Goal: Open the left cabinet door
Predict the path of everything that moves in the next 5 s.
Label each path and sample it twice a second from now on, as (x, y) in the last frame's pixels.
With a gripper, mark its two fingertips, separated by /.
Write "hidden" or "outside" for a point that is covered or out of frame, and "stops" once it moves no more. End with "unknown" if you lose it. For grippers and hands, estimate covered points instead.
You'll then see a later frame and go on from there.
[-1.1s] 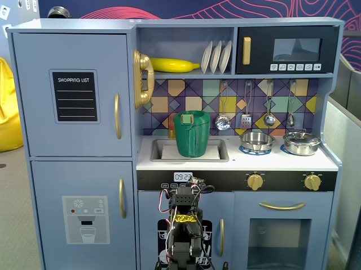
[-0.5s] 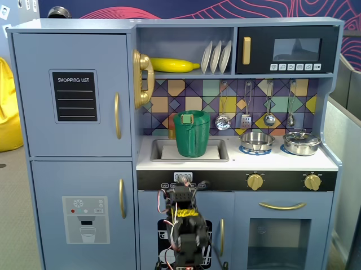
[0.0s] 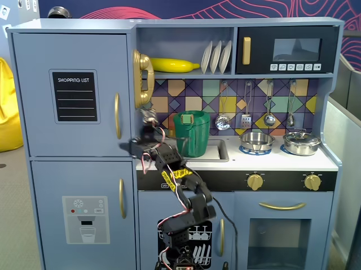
blue cabinet door with shopping list: (77, 96) (75, 97) (74, 98) (73, 98) (73, 98) (65, 102) (44, 109) stops
gripper: (132, 141)/(124, 143) (121, 122)/(112, 125) (97, 122)/(91, 125) (139, 128)/(132, 128) (144, 131)/(137, 128) (108, 130)/(102, 131) (106, 146)/(102, 148) (184, 211)/(179, 211) (187, 242)/(186, 242) (186, 242)/(184, 242) unknown

